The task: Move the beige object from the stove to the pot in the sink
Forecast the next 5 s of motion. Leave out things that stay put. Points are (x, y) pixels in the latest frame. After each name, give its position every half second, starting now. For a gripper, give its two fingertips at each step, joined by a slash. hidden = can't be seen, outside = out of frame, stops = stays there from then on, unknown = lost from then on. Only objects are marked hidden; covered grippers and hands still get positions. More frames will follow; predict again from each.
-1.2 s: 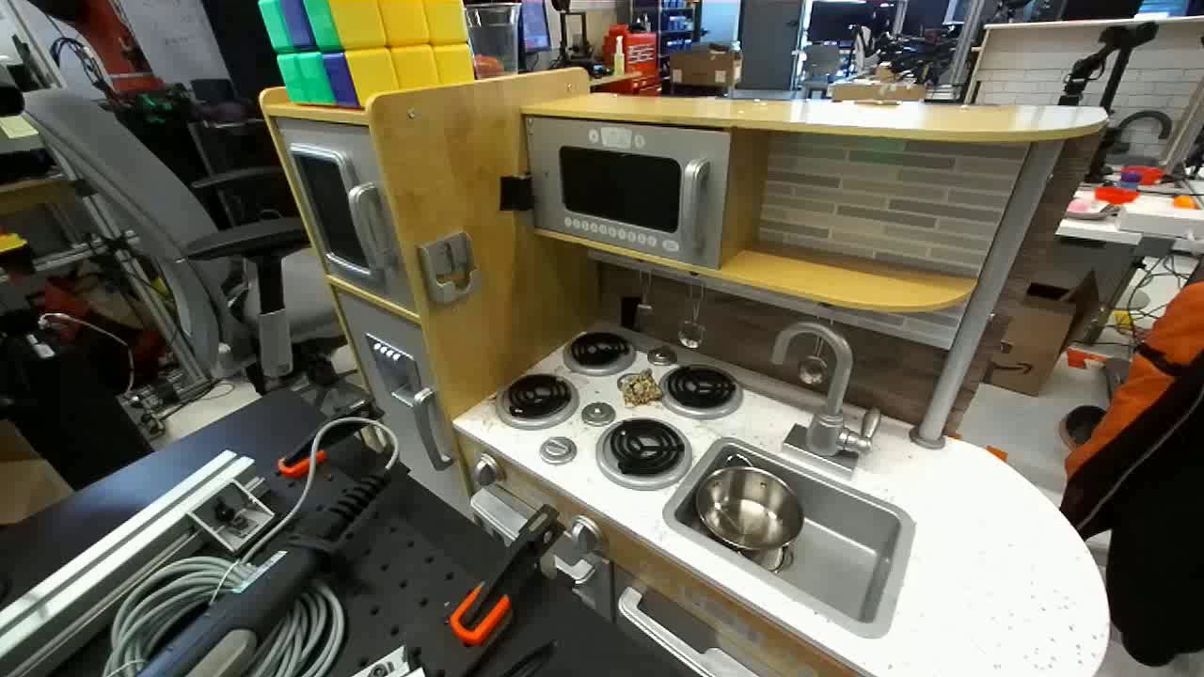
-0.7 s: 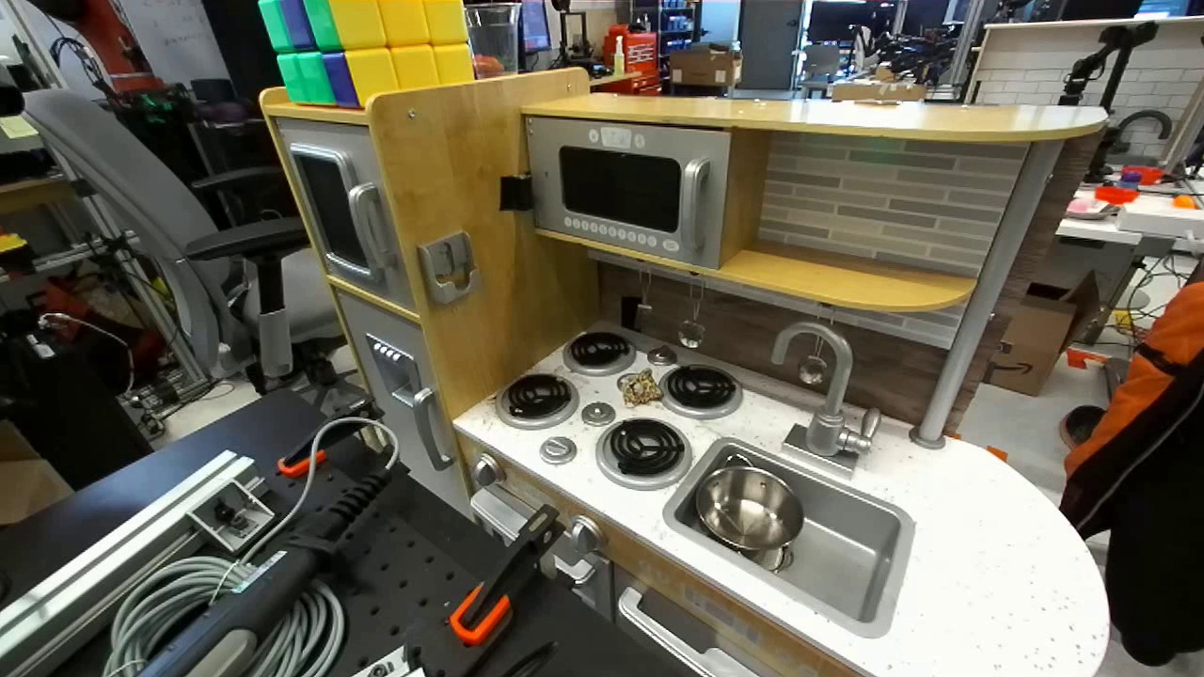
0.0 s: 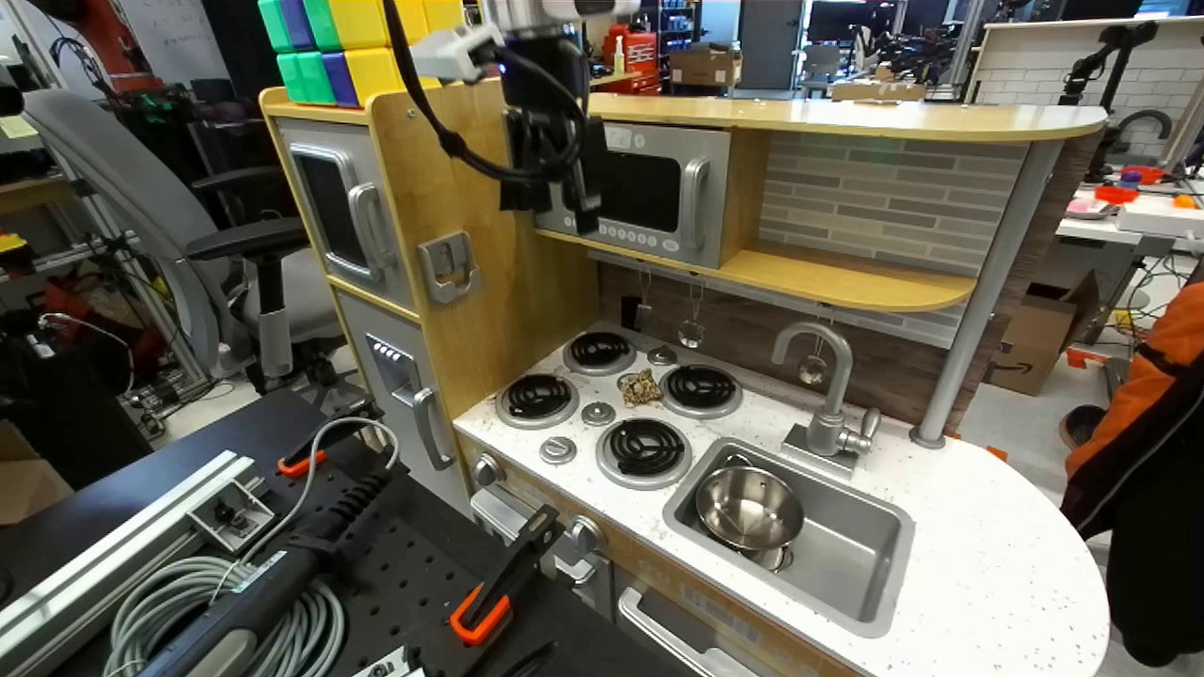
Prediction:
beige spotted toy: (640, 389) (640, 389) (640, 389) (640, 389) (640, 389) (640, 389) (640, 389) (640, 389) (640, 390) (647, 395) (684, 415)
robot gripper: (587, 233)/(563, 218) (617, 284)/(587, 260) (628, 334)/(595, 308) (638, 384)/(602, 356) (647, 434)/(609, 404) (655, 422)/(616, 394) (662, 409)/(622, 383) (666, 398)/(628, 375) (658, 398)/(633, 381) (658, 401)/(645, 389) (693, 420)/(679, 408)

